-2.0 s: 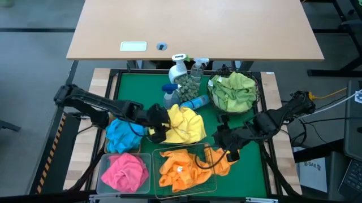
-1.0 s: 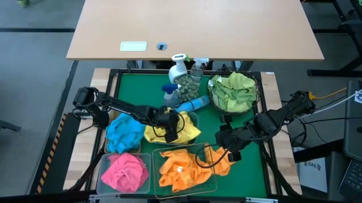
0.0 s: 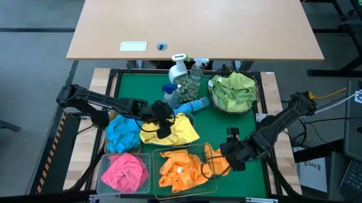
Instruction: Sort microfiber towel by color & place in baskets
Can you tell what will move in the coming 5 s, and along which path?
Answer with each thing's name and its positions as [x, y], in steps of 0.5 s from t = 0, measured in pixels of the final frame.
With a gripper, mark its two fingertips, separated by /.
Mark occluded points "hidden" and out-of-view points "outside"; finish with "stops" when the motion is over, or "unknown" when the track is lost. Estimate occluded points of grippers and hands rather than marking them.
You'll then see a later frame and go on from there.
orange microfiber towel: [221, 157] [221, 157] [221, 156] [222, 156] [225, 155] [219, 151] [204, 155] [186, 164] [182, 162] stops
robot's left gripper: [173, 119]/[174, 124] [171, 121]/[172, 126] [171, 123]/[172, 128] [169, 117]/[170, 123] [148, 101]/[148, 108] [130, 92]/[130, 98] [137, 100]/[137, 107] [131, 99]/[131, 105] [138, 106]/[138, 111] [141, 111]/[141, 117] [143, 107]/[143, 113]
robot's right gripper: [226, 153]/[225, 146] [223, 164]/[222, 157] [223, 162]/[222, 156] [223, 161]/[223, 157] [225, 160]/[225, 159] [227, 152]/[227, 152] [211, 153]/[211, 152] [196, 163]/[195, 162] [187, 162]/[187, 162] [185, 162]/[185, 161] [187, 164]/[185, 157]

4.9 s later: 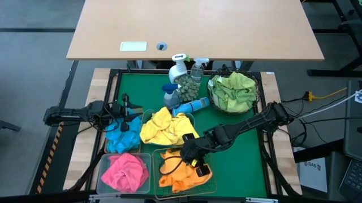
robot's right gripper: [187, 165]/[184, 158] [196, 161]/[193, 151] [214, 143]/[211, 132] [235, 118]/[236, 108] [231, 128]/[231, 119] [231, 124]/[231, 115] [227, 118]/[227, 109] [230, 122]/[229, 114] [231, 123]/[229, 114] [228, 126]/[226, 117] [227, 123]/[226, 114]

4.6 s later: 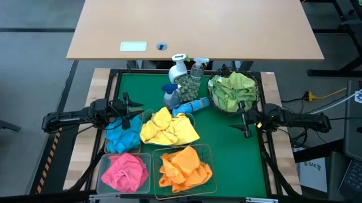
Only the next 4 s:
robot's right gripper: [228, 126]/[226, 117] [227, 123]/[226, 114] [226, 123]/[226, 114] [225, 120]/[225, 112] stops

